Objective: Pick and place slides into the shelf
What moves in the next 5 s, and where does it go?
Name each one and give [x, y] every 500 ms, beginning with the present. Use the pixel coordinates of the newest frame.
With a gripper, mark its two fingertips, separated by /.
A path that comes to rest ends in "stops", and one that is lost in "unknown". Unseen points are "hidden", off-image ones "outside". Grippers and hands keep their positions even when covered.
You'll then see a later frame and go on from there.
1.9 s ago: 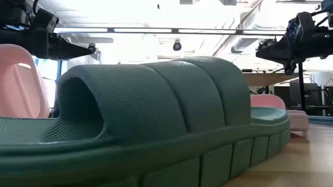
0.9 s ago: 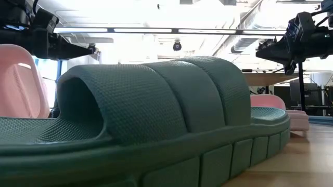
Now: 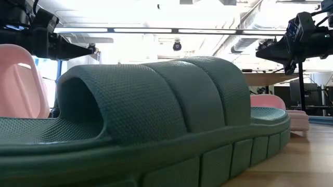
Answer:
green slide sandal: hidden hidden hidden hidden hidden hidden hidden hidden hidden [207, 55] [198, 39]
pink slide sandal: [275, 115] [275, 115] [275, 115] [275, 115] [275, 115] [275, 115] [275, 115] [275, 115] [281, 115] [288, 114] [290, 114]
robot's left gripper: [93, 53]/[93, 53] [93, 37]/[93, 37] outside outside [98, 59]/[98, 59] [116, 81]/[116, 80] [120, 105]/[124, 90] [128, 114]/[134, 97] [148, 111]/[153, 98] [170, 81]/[170, 79] [167, 4]/[167, 4]
robot's right gripper: [255, 56]/[255, 56] [255, 56]/[255, 56] [255, 53]/[255, 53] [257, 32]/[257, 32] [258, 31]/[258, 31] [259, 30]/[259, 30] [260, 28]/[260, 28] [260, 29]/[260, 29] [260, 32]/[260, 32] [261, 25]/[261, 25] outside

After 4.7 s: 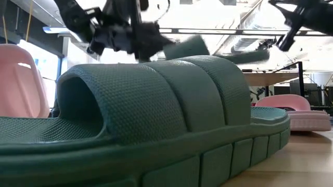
green slide sandal: [207, 55] [193, 28] [178, 2] [175, 11] [169, 19] [169, 19] [169, 19] [170, 15] [171, 16] [171, 17] [171, 18]
robot's left gripper: [176, 46]/[175, 45] outside outside [151, 1]/[151, 1] [145, 5]/[145, 5] stops
robot's right gripper: [268, 1]/[268, 1] outside/[267, 2] outside/[265, 4] outside/[237, 4] outside/[223, 9] [217, 9]/[217, 18] [220, 15]/[219, 24] [220, 5]/[218, 16] [218, 7]/[216, 23] [213, 18]/[213, 32] [210, 18]/[210, 29]

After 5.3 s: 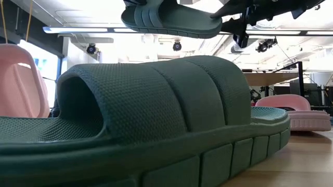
green slide sandal: [171, 19] [174, 26] [183, 33] [214, 41] [229, 44] [239, 49] [241, 53] [239, 57] [240, 60] [242, 62] [245, 62]
robot's left gripper: [146, 6]/[146, 6] [147, 8]/[146, 6] [146, 15]/[141, 7] [144, 9]/[141, 2] [150, 7]/[145, 3] [157, 4]/[151, 0] [160, 12]/[153, 8] stops
robot's right gripper: [210, 20]/[211, 29] [210, 26]/[210, 29] [222, 33]/[222, 35] [242, 33]/[243, 35] [251, 31]/[252, 32] [260, 39]/[261, 41] [258, 46]/[259, 47] [254, 52]/[255, 54] [255, 55]/[256, 57] [254, 58]/[259, 63] [253, 57]/[259, 64]

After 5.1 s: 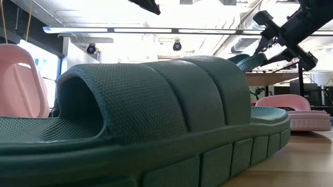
robot's right gripper: [252, 57]/[260, 65] [251, 56]/[262, 68] [251, 59]/[262, 70] [252, 58]/[264, 70] [255, 57]/[267, 69] [252, 42]/[263, 55] [254, 5]/[260, 19] [257, 29]/[258, 32] [262, 54]/[264, 54] [261, 57]/[263, 58] [259, 59]/[262, 60]

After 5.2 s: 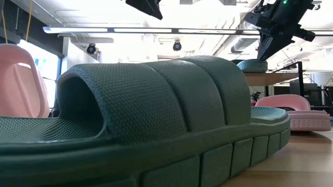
robot's left gripper: [161, 19]/[154, 16] [161, 19]/[154, 16] [162, 15]/[154, 10] [164, 1]/outside [138, 19]/[117, 9] [117, 23]/outside [79, 55]/[45, 18] [24, 22]/outside outside outside [83, 16]/[20, 35]
robot's right gripper: [259, 60]/[262, 60] [264, 49]/[266, 50] [263, 60]/[265, 60] [261, 61]/[263, 61] [260, 30]/[262, 31] [268, 26]/[270, 27] [274, 28]/[275, 30] [277, 30]/[278, 32] [274, 30]/[276, 31] [273, 29]/[274, 30] [271, 28]/[272, 30]

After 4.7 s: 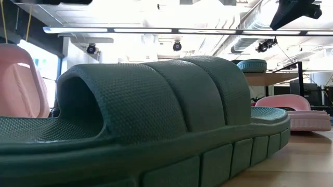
green slide sandal: [142, 127] [142, 127] [142, 127] [142, 127] [142, 127] [144, 127] [149, 128] [153, 128] [174, 124] [186, 115] [192, 66]
pink slide sandal: [19, 90] [14, 86] [25, 92] [26, 94] [27, 96] [28, 97] stops
robot's left gripper: [23, 5]/outside [71, 32]/outside [107, 42]/[50, 75] [100, 74]/[41, 104] [60, 115]/outside [82, 57]/[15, 73] [125, 69]/[71, 96] [148, 78]/[102, 109] [152, 83]/[130, 100] [141, 88]/[140, 89] [137, 13]/[137, 13]

